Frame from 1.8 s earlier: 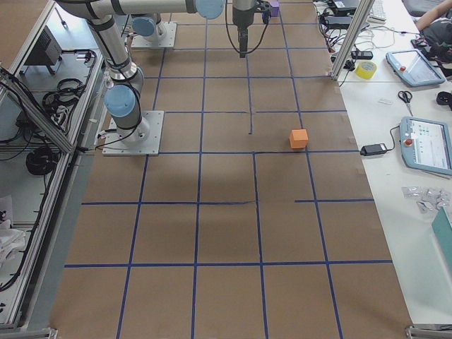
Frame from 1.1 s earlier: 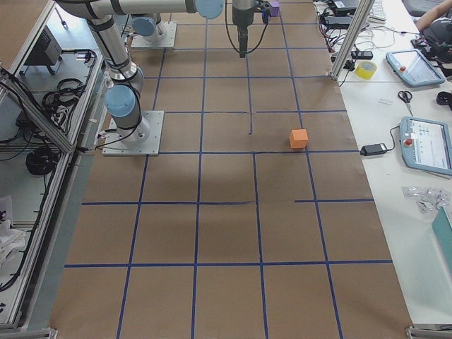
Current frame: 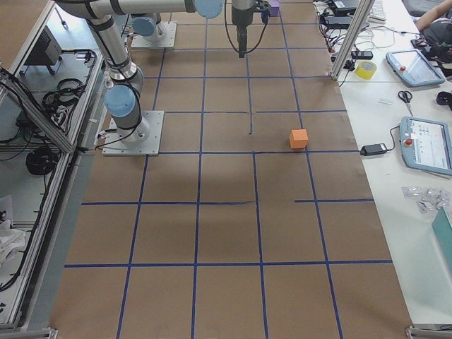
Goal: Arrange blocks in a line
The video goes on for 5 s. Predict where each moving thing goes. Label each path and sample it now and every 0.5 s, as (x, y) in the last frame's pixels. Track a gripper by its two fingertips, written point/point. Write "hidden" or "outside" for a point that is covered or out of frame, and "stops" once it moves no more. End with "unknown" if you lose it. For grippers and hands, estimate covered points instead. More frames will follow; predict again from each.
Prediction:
orange block: (299, 138) (299, 138) (299, 138) (299, 138) (299, 138) (299, 138) (299, 138) (299, 138) (299, 138) (293, 120) (286, 97)
left gripper: (242, 57)/(242, 52) (243, 58)/(243, 52) (249, 65)/(250, 60) (265, 85)/(266, 79) (279, 104)/(279, 97) (291, 123)/(291, 115) (301, 138)/(299, 129) (301, 140)/(299, 132) (300, 143)/(299, 134) (294, 125)/(293, 117) (286, 102)/(286, 95)

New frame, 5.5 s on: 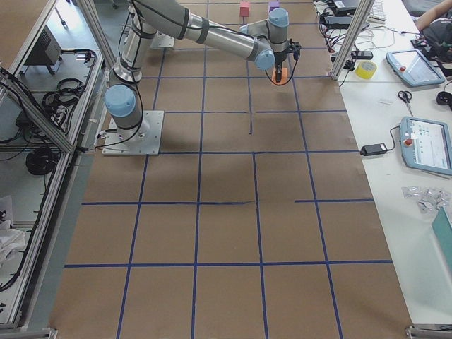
orange block: (280, 75) (271, 69) (265, 66) (263, 68) (263, 68) (263, 68) (263, 68) (263, 68) (263, 68) (266, 60) (270, 43)
left gripper: (279, 80)/(279, 73) (270, 74)/(270, 67) (264, 71)/(264, 64) (263, 71)/(263, 64) (263, 64)/(263, 57) (267, 56)/(267, 50) (267, 64)/(267, 57) (266, 71)/(266, 64) (266, 78)/(266, 71) (264, 73)/(264, 67) (262, 70)/(262, 63)
right gripper: outside outside outside outside outside outside outside outside (264, 63)/(264, 56) (266, 63)/(266, 56) (270, 47)/(270, 40)

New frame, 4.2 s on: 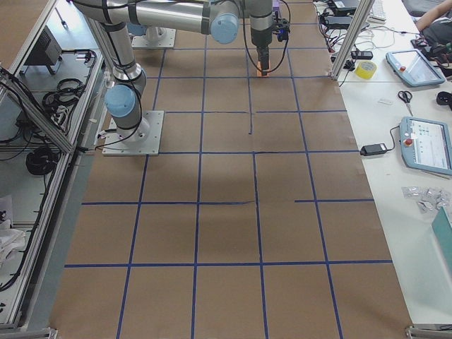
orange block: (263, 68) (268, 51) (272, 35) hidden hidden hidden hidden hidden hidden (258, 9) (258, 9)
left gripper: (264, 75)/(264, 69) (263, 71)/(263, 65) (262, 68)/(262, 62) (258, 63)/(258, 57) (253, 59)/(253, 53) (250, 60)/(251, 54) (247, 61)/(248, 55) (245, 60)/(246, 55) stops
right gripper: (263, 71)/(263, 64) (268, 55)/(268, 48) (272, 39)/(272, 32) outside outside outside outside outside outside outside outside

